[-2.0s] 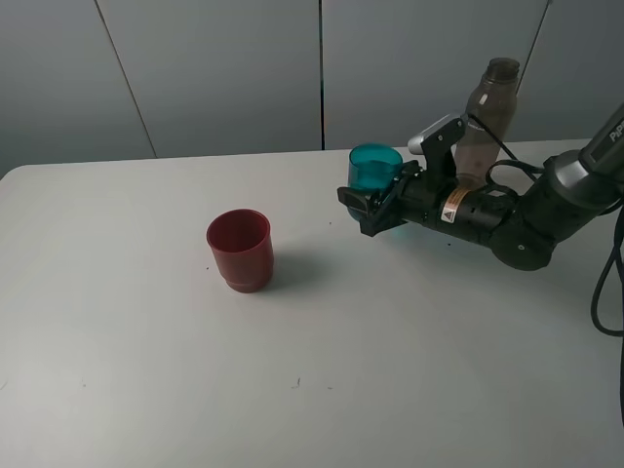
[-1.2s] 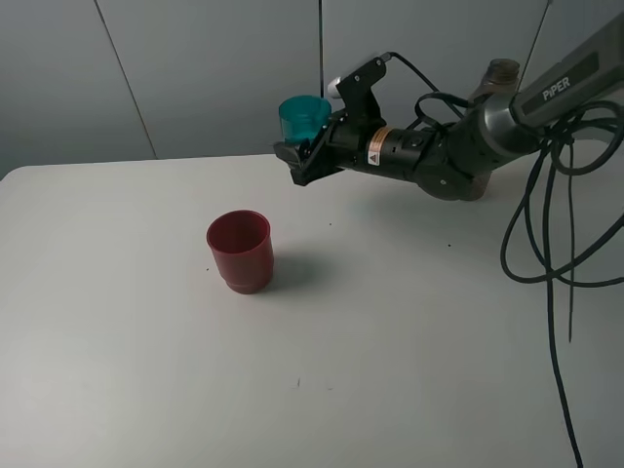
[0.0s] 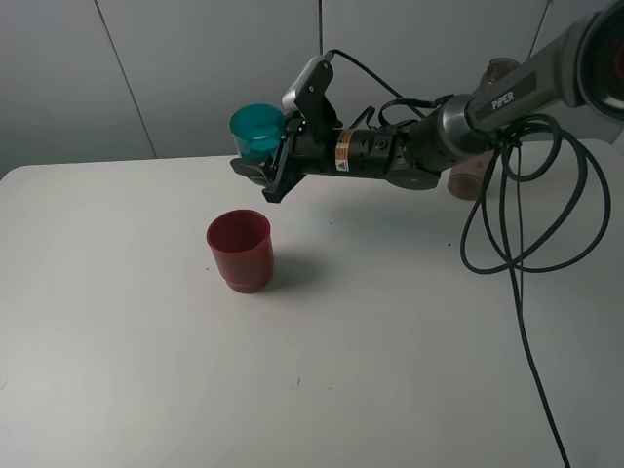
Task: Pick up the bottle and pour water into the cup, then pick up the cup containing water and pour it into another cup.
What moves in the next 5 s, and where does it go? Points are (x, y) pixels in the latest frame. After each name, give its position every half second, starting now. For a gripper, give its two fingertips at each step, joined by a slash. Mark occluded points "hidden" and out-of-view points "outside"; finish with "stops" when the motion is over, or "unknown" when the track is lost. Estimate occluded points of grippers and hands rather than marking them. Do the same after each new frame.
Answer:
teal translucent cup: (261, 137) (257, 137) (252, 137) (247, 139) (245, 140) (244, 139) (242, 136) (240, 133) (238, 131) (237, 129) (236, 126)
black robot gripper: (231, 163)/(253, 125) (229, 167)/(247, 120) (229, 169)/(243, 115) (230, 167)/(235, 111) (231, 166)/(231, 108) (231, 164)/(229, 105) (232, 159)/(225, 98) (232, 153)/(220, 94) (233, 148)/(216, 92) (233, 142)/(212, 93) (233, 135)/(208, 95)

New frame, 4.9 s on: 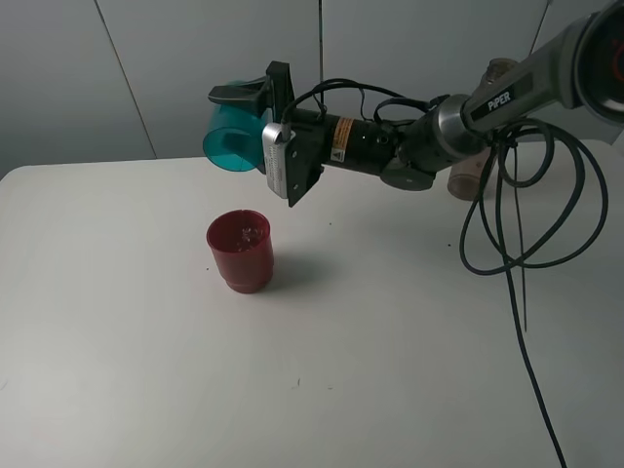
teal translucent cup: (236, 127) (236, 125) (234, 123) (298, 105) (369, 145) (388, 184) (383, 196) (382, 200) stops
black robot gripper: (233, 137)/(209, 95) (232, 130)/(207, 96) (212, 147)/(217, 86) (263, 126)/(295, 88) (333, 159)/(374, 134) (354, 192)/(394, 173) (351, 200)/(389, 185) (344, 205)/(390, 186) (353, 222)/(405, 198) (406, 213)/(457, 190) outside

